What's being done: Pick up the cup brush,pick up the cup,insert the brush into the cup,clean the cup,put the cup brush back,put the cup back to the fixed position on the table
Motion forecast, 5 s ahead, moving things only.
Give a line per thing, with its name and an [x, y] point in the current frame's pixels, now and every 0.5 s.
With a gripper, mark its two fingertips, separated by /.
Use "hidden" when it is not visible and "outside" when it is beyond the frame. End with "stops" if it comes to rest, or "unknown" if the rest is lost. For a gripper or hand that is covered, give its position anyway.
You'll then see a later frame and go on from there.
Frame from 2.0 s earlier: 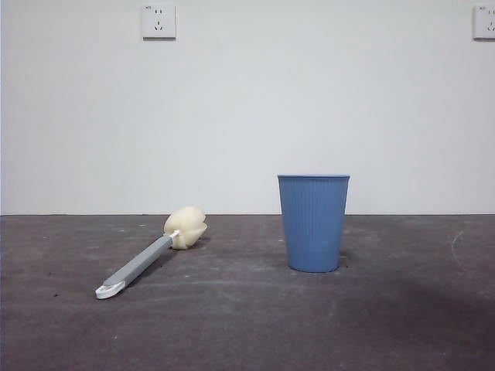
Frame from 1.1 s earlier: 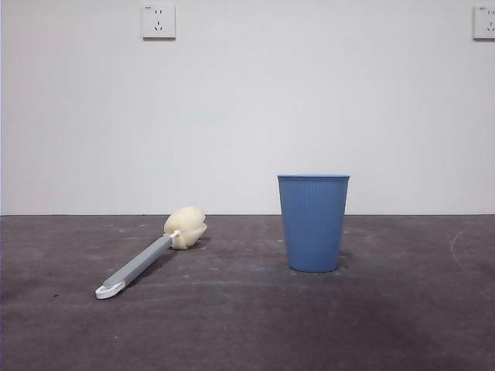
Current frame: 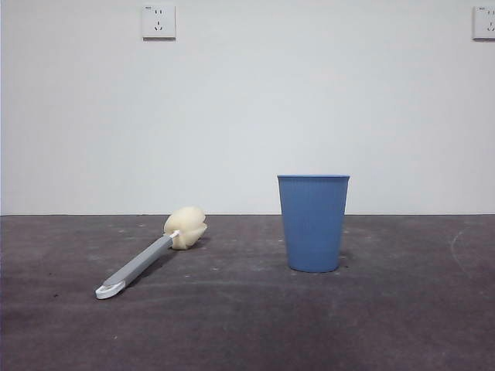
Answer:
cup brush with grey handle and cream sponge head: [156, 249] [156, 249] [156, 249] [156, 249] [156, 249] [156, 249] [156, 249] [156, 249] [161, 249] [166, 242] [169, 166]
left gripper: outside outside [49, 153]/[115, 123] [85, 237]/[158, 230] [86, 267]/[163, 272] [86, 269]/[162, 274] [80, 274]/[159, 277] [85, 280]/[139, 288] [106, 281]/[126, 288] [110, 270]/[131, 278] [101, 186]/[121, 194]
right gripper: outside outside [414, 0]/[456, 3] [412, 0]/[454, 4] [411, 0]/[453, 4] [411, 0]/[453, 4] [411, 0]/[453, 4] [411, 0]/[453, 4] [411, 0]/[453, 4] [411, 0]/[453, 6] [389, 22]/[441, 110]

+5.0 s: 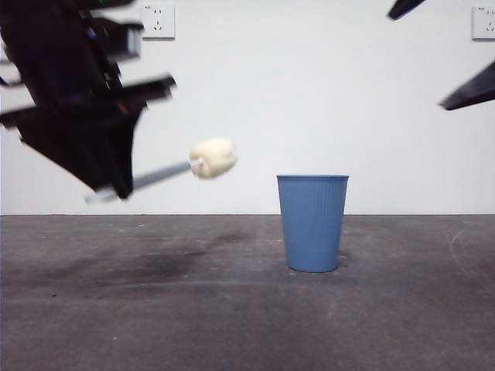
cup brush with grey handle and cream sponge head: [172, 170] [116, 75] [113, 66] [113, 67] [113, 67] [114, 73] [122, 93] [150, 130] [189, 153] [206, 171] [172, 156]
blue ribbed plastic cup: [313, 221] [313, 221] [313, 221] [313, 221] [315, 215] [312, 172] [334, 150] [364, 154] [347, 150] [332, 153] [326, 155]
left gripper: [104, 190]/[125, 198] [23, 87]/[35, 93] [11, 81]/[26, 83] [11, 81]/[26, 83] [11, 81]/[26, 83] [4, 85]/[12, 88] [0, 87]/[3, 91] outside [84, 175]/[87, 184] [82, 185]/[85, 194] outside
right gripper: [391, 16]/[442, 106] [350, 158]/[410, 197] [311, 227]/[374, 245] [289, 242]/[347, 254] [280, 236]/[325, 244] [279, 201]/[327, 205] [324, 193]/[355, 185] [387, 207]/[392, 184] [381, 204]/[379, 179] [372, 207]/[368, 180] [364, 209]/[361, 182]

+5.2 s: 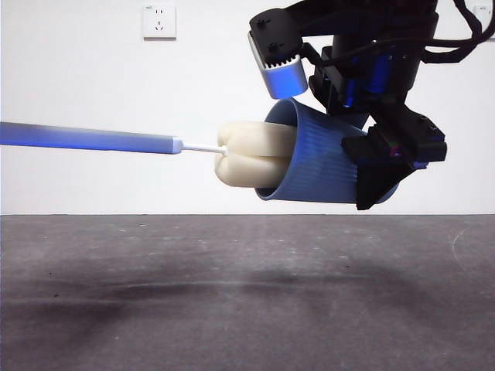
cup brush with grey handle and cream sponge head: [151, 145] [209, 172] [181, 160] [129, 105] [127, 101] [156, 196] [160, 238] [160, 247] stops
blue ribbed plastic cup: [325, 155] [334, 156] [324, 154] [318, 130] [312, 96] hidden hidden hidden hidden [278, 32] [301, 115]
left gripper: outside [104, 196]/[111, 205] [82, 192]/[87, 201] outside [28, 123]/[36, 128] [95, 223]/[116, 231] [109, 269]/[130, 275] [107, 280]/[148, 284] [100, 226]/[168, 222] outside outside
right gripper: [361, 209]/[359, 182] [371, 207]/[368, 182] [356, 209]/[357, 184] [327, 184]/[357, 160] [296, 143]/[364, 118] outside outside outside outside [243, 65]/[299, 68] [269, 147]/[318, 147]

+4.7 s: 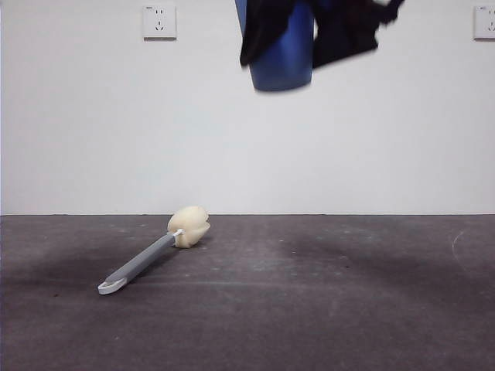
blue ribbed plastic cup: [278, 32] [315, 164] [326, 194] [335, 217] stops
right gripper: [243, 65]/[299, 68] [285, 197]/[330, 195] [296, 224]/[341, 222] [305, 250]/[351, 246] [307, 266]/[362, 259] [352, 239]/[414, 243] outside outside outside outside outside

